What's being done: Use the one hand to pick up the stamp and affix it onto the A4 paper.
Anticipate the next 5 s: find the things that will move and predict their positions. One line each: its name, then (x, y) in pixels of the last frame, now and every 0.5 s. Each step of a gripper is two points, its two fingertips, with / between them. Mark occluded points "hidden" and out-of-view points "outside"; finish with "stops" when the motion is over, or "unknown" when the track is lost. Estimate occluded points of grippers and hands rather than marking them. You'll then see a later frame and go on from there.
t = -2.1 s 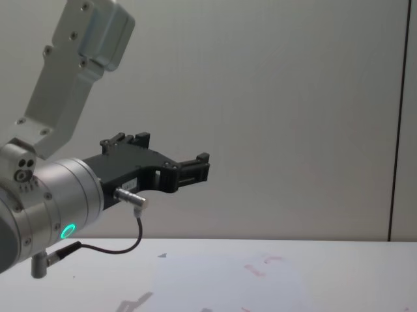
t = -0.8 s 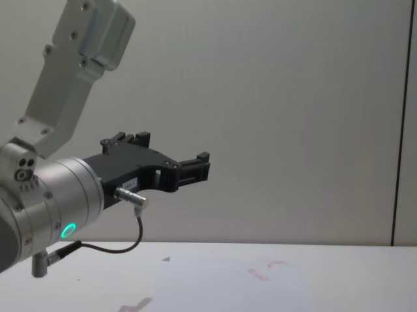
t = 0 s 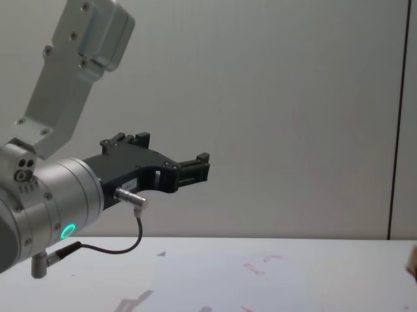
wooden stamp: (415, 263) (359, 247) (304, 231) (275, 273) (262, 305) (258, 283) (257, 248) (255, 213) (310, 198) (397, 214) hidden
right gripper: outside outside (281, 236)/(301, 226) (265, 284)/(284, 273) (260, 309)/(279, 307) (255, 286)/(275, 284) (250, 254)/(269, 248) (244, 222)/(264, 213) (300, 207)/(319, 199) (387, 225)/(407, 216) outside

